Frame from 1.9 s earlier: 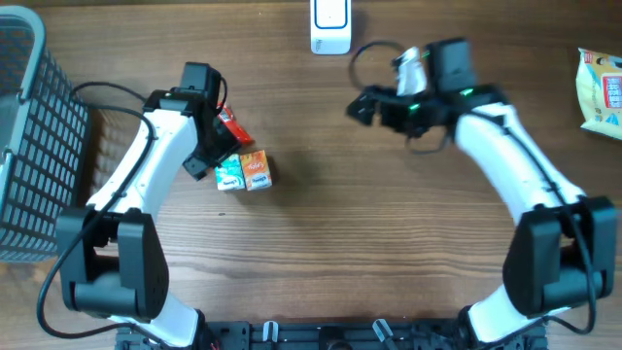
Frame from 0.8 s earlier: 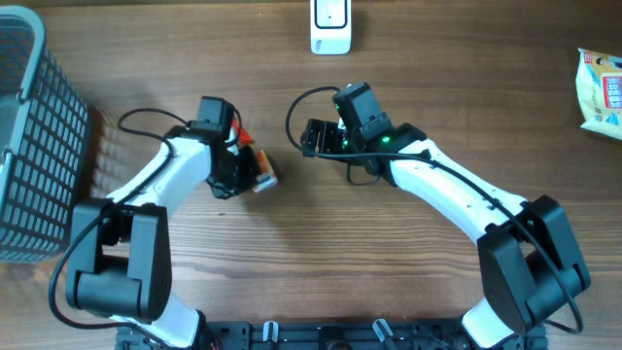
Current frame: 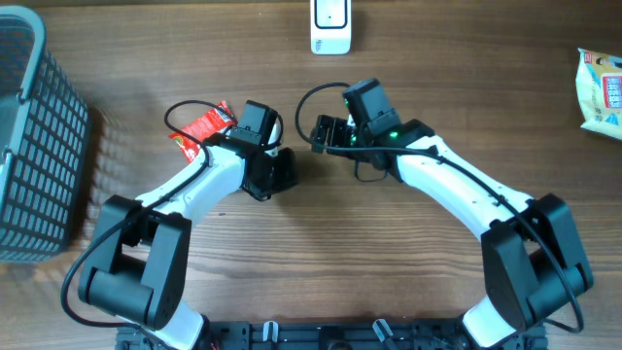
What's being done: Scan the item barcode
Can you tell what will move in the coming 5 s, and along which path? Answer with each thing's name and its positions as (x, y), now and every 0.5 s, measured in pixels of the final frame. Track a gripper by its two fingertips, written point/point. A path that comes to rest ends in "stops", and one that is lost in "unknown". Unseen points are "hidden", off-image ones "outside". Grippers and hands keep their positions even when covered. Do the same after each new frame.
orange tissue pack: hidden (271, 162) (271, 162) (280, 167) (297, 177) (301, 180) (301, 180) (301, 180) (301, 180) (304, 175) (312, 162)
robot's left gripper: (296, 182)/(296, 182) (249, 153)/(249, 153) (247, 152)/(247, 152) (260, 154)/(260, 154) (296, 157)/(296, 157) (297, 154)/(297, 154) (224, 141)/(226, 141) (219, 155)/(225, 150) stops
robot's right gripper: (313, 135)/(353, 143) (307, 126)/(346, 126) (312, 134)/(351, 135) (313, 134)/(352, 135) (314, 134)/(354, 135) (310, 145)/(346, 146) (301, 161)/(329, 161) (299, 175)/(320, 175) (303, 176)/(317, 176) (306, 179)/(311, 179) (315, 170)/(315, 170)

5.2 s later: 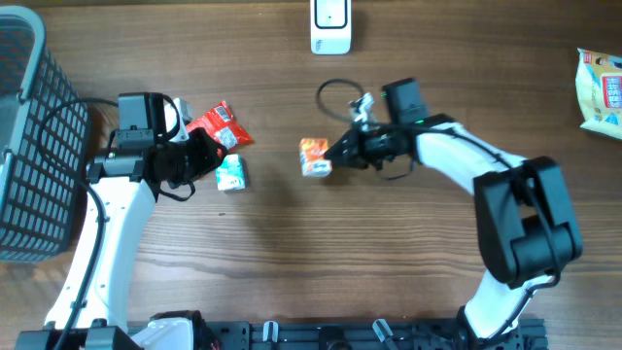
orange tissue pack: (315, 157) (329, 135) (343, 112) (354, 93) (354, 93) (354, 89) (355, 73) (361, 59) (365, 48) hidden (363, 3)
robot's left gripper: (216, 157)/(225, 151) (216, 157)/(225, 151) (216, 157)/(225, 152) (215, 158)/(225, 152) (212, 160)/(228, 150) (202, 166)/(239, 144) stops
robot's right gripper: (326, 156)/(327, 157) (363, 122)/(363, 122) (364, 109)/(364, 109) (365, 97)/(365, 97) (365, 97)/(365, 97) (365, 97)/(365, 97) (367, 72)/(367, 72) (376, 87)/(376, 87) (352, 14)/(353, 14) (341, 9)/(341, 9) (340, 14)/(340, 14)

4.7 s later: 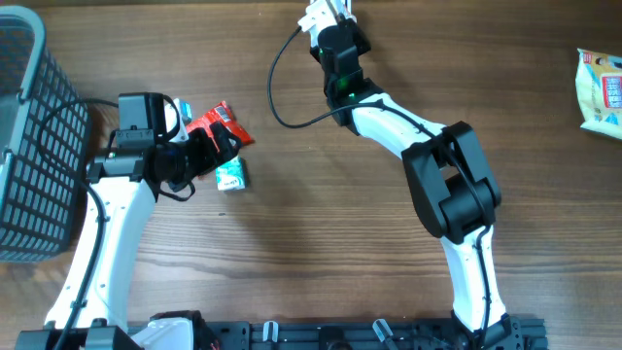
orange tissue pack: hidden (363, 3) (498, 59) (579, 93) hidden (575, 108) stops
robot's left gripper: (202, 166)/(239, 143) (202, 166)/(239, 143) (202, 166)/(239, 143) (202, 166)/(239, 143) (202, 166)/(239, 143) (202, 166)/(239, 143) (202, 166)/(239, 143) (211, 170)/(247, 147) (228, 206)/(267, 190) (208, 183)/(240, 168) (231, 180)/(236, 178)
robot's right gripper: (339, 17)/(339, 17) (362, 1)/(363, 1) (536, 55)/(536, 55) (560, 104)/(599, 115) (560, 23)/(604, 54) (451, 62)/(486, 84) (366, 117)/(399, 137) (377, 114)/(411, 140) (389, 111)/(425, 136) stops

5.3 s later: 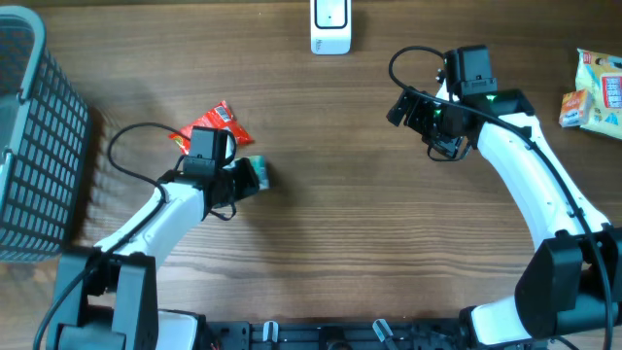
teal tissue pack: (252, 174) (311, 197) (311, 197) (311, 197) (311, 197) (310, 199) (306, 206) (302, 213) stops
robot's left gripper: (254, 182)/(255, 181) (286, 201)/(321, 195) (242, 170)/(279, 154) (193, 203)/(232, 175) (192, 207)/(230, 178) (192, 208)/(230, 179) (192, 206)/(230, 177) (191, 206)/(230, 177) (197, 205)/(232, 178) (216, 214)/(250, 190) (215, 215)/(251, 190)
robot's right gripper: (389, 115)/(426, 138) (385, 122)/(423, 146) (341, 146)/(382, 157) (303, 172)/(333, 163) (313, 199)/(335, 194) (313, 201)/(329, 197) (315, 171)/(324, 169) (321, 204)/(321, 204) (299, 186)/(319, 183) (282, 191)/(302, 179) (294, 221)/(316, 211)

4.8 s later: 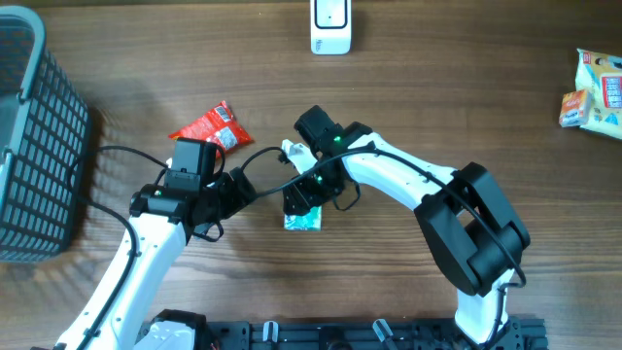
teal tissue pack: (302, 217) (302, 219) (302, 220) (304, 217) (310, 212) (311, 211) (312, 210) (310, 190) (342, 123) (341, 88) (341, 81)
robot's right gripper: (287, 212)/(305, 202) (299, 224)/(325, 214) (292, 215)/(317, 199) (295, 215)/(315, 205) (311, 202)/(322, 198) (312, 212)/(329, 208) (320, 211)/(321, 211) (320, 189)/(321, 189) (350, 126)/(350, 127) (349, 95)/(349, 95) (349, 89)/(349, 90)

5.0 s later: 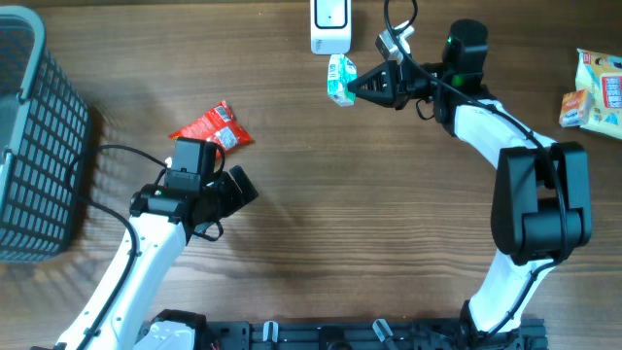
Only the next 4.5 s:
teal tissue pack: (341, 81) (341, 80) (342, 78) (342, 77) (352, 73) (369, 67) hidden hidden (387, 8) (560, 46)
robot's right gripper: (349, 89)/(349, 90) (349, 89)/(349, 90) (350, 85)/(350, 85) (350, 85)/(350, 85) (350, 57)/(350, 58) (377, 73)/(378, 74) outside (341, 7)/(342, 6) outside (586, 70)/(587, 70)

